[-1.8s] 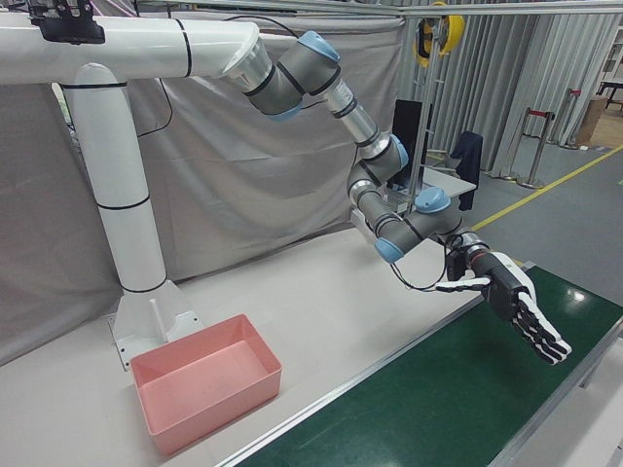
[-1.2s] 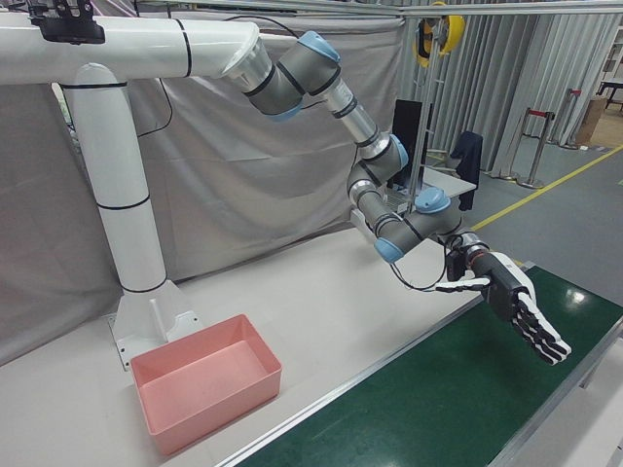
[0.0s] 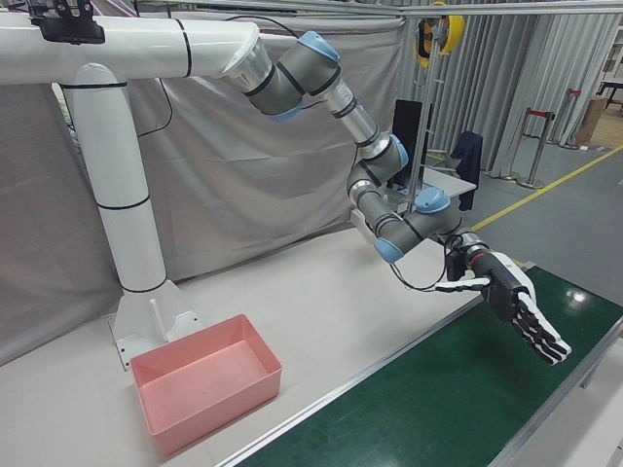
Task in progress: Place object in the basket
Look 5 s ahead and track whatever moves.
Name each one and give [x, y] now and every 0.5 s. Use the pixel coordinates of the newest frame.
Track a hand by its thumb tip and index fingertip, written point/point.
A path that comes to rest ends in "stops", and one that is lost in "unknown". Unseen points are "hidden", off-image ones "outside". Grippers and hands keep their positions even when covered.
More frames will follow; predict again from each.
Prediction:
five-fingered robot hand: [436, 287]/[568, 350] [436, 286]/[568, 349] [435, 285]/[568, 349] [435, 288]/[566, 353] [434, 292]/[561, 360] [432, 296]/[556, 367] [436, 296]/[560, 367] [442, 294]/[568, 362] [446, 293]/[574, 359] stops

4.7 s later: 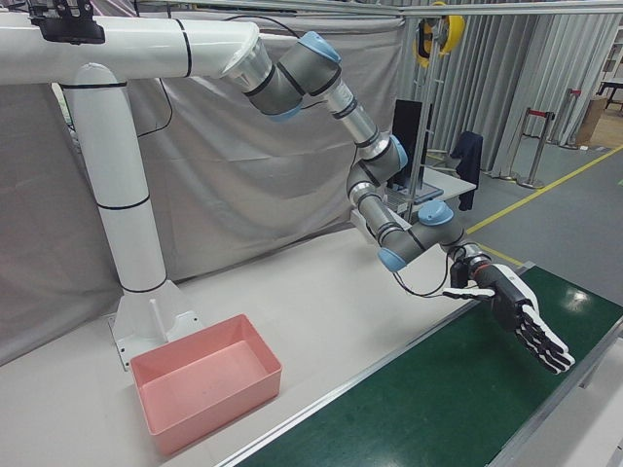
plastic bottle with yellow cap: hidden hidden [247, 464] [264, 459] [281, 455] [297, 451] [311, 446] [323, 442] [334, 439] [344, 435] [352, 431]
five-fingered robot hand: [444, 292]/[572, 361] [445, 292]/[575, 360] [446, 294]/[576, 360] [432, 305]/[564, 380] [418, 317]/[551, 400] [403, 329]/[537, 420] [388, 340]/[521, 437] [372, 348]/[504, 452] [357, 352]/[487, 465] [342, 364]/[449, 465] [327, 377]/[406, 465]

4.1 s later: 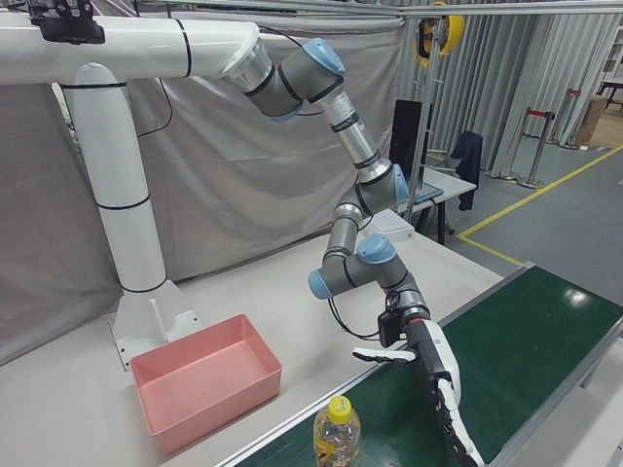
plastic bottle with yellow cap: [337, 438] [346, 434] [354, 430] [360, 424] [337, 401] [315, 379] [287, 356] [236, 332] [219, 325] [215, 325] [212, 325]
five-fingered robot hand: [354, 353]/[483, 465] [339, 366]/[440, 465] [324, 379]/[397, 465] [309, 390]/[355, 464] [296, 379]/[329, 432] [282, 368]/[302, 400] [262, 354]/[269, 369] [214, 324]/[215, 341] [201, 308]/[196, 336] [200, 294]/[186, 336] [200, 277]/[177, 334]

